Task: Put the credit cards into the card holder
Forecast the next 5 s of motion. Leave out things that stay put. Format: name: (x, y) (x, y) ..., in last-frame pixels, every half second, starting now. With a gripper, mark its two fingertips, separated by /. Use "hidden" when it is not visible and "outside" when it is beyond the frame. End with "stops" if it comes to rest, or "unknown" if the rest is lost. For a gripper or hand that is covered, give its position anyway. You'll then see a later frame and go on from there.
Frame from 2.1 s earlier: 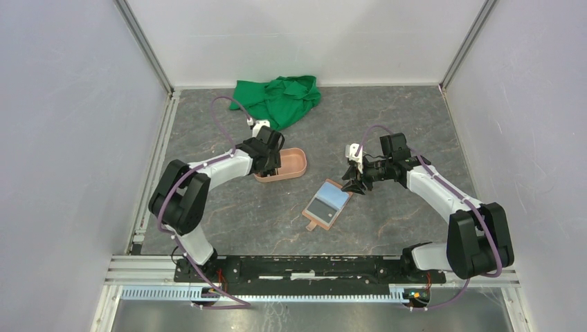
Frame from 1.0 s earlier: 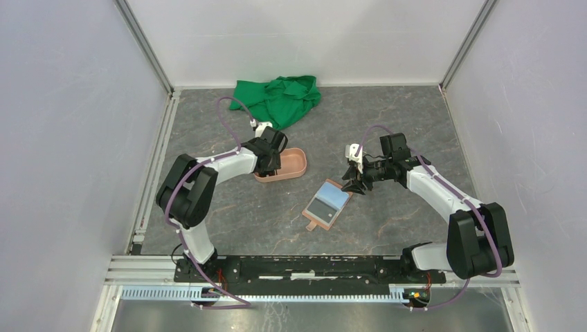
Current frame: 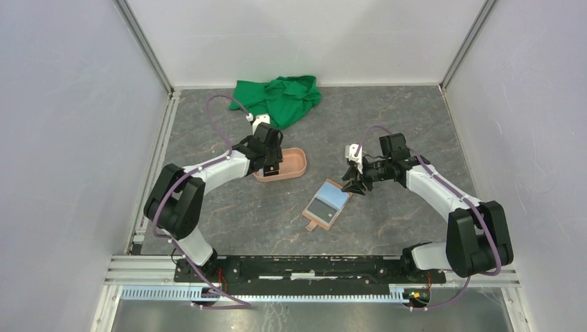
robot's right gripper: (341, 189)/(342, 179) (336, 189)/(336, 180) (299, 170)/(300, 162) (287, 163)/(291, 156) (282, 163)/(287, 158) (281, 162)/(284, 159) (279, 162)/(282, 160) (278, 161)/(280, 159) (278, 163)/(280, 162) stops

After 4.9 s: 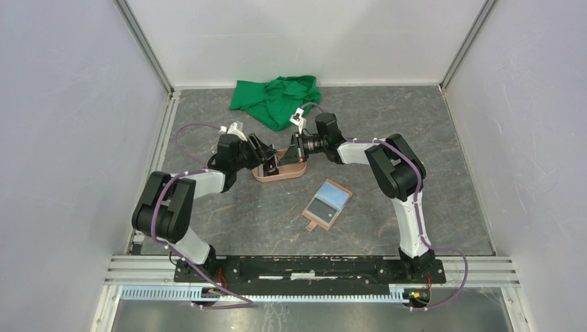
robot's right gripper: (279, 164)/(279, 164) (280, 162)/(280, 162) (281, 163)/(281, 163) (281, 163)/(281, 163) (282, 163)/(282, 163) (285, 162)/(285, 162) (283, 155)/(285, 153) (280, 157)/(285, 152) (277, 163)/(281, 157) (276, 163)/(279, 160) (276, 164)/(277, 163)

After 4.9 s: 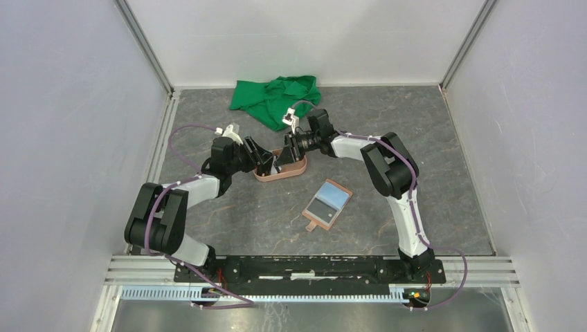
silver card with black stripe: (275, 165) (276, 165) (277, 159) (278, 152) (280, 146) (280, 146) (279, 146) (276, 141) (281, 147) (280, 150) (280, 152)
robot's left gripper: (262, 159)/(271, 154) (261, 158)/(271, 153) (261, 156)/(270, 151) (255, 153)/(269, 147) (258, 152)/(271, 147) (271, 150)/(278, 148) (280, 150)/(280, 150) (274, 138)/(274, 138) (280, 151)/(280, 151) stops
robot's right gripper: (276, 164)/(277, 163) (278, 163)/(278, 163) (282, 156)/(282, 156) (284, 149)/(284, 149) (289, 144)/(289, 144) (289, 146)/(289, 146) (290, 147)/(290, 146) (322, 141)/(326, 133) (338, 161)/(343, 150) stops

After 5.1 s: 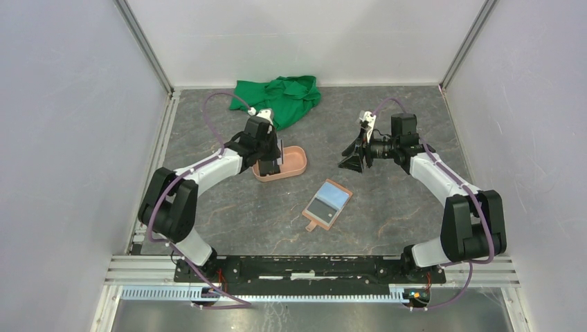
silver card with black stripe: (280, 152) (282, 155) (286, 156) (290, 157) (293, 158) (296, 158) stops
robot's left gripper: (279, 153)/(279, 153) (281, 155)/(281, 155) (285, 158)/(285, 158) (292, 157)/(292, 157) (293, 160)/(293, 160) (294, 163)/(297, 163) (299, 160)/(305, 159) stops

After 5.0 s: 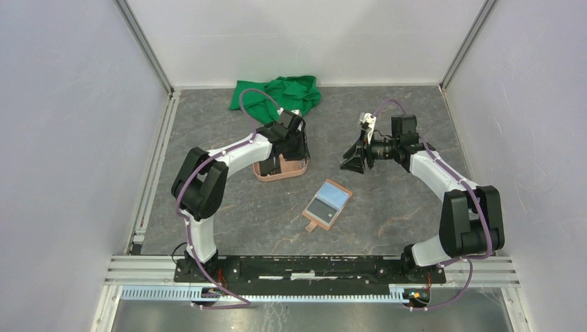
silver card with black stripe: (301, 160) (287, 164) stops
robot's left gripper: (302, 159)/(309, 158) (299, 156)/(307, 155) (277, 152)/(286, 152) (266, 160)/(276, 160) (264, 162)/(273, 163) (265, 152)/(274, 152) (231, 157)/(251, 149) (256, 167)/(267, 163) (257, 171)/(266, 167) stops
robot's right gripper: (340, 166)/(344, 156) (341, 166)/(345, 156) (341, 166)/(344, 156) (341, 167)/(344, 157) (341, 167)/(344, 157) (332, 164)/(335, 154) (283, 153)/(288, 146) (277, 158)/(284, 155) (276, 162)/(283, 159) (276, 164)/(282, 162) (271, 162)/(275, 160)

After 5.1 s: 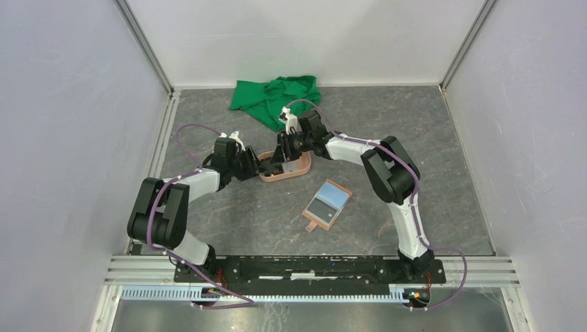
robot's right gripper: (272, 161)/(276, 160) (278, 164)/(284, 161) (270, 160)/(274, 159) (280, 162)/(285, 160) (269, 159)/(273, 158) (266, 163)/(269, 162) (269, 163)/(274, 161) (268, 168)/(275, 160) (266, 181)/(272, 170) (266, 176)/(272, 164) (268, 170)/(273, 163)

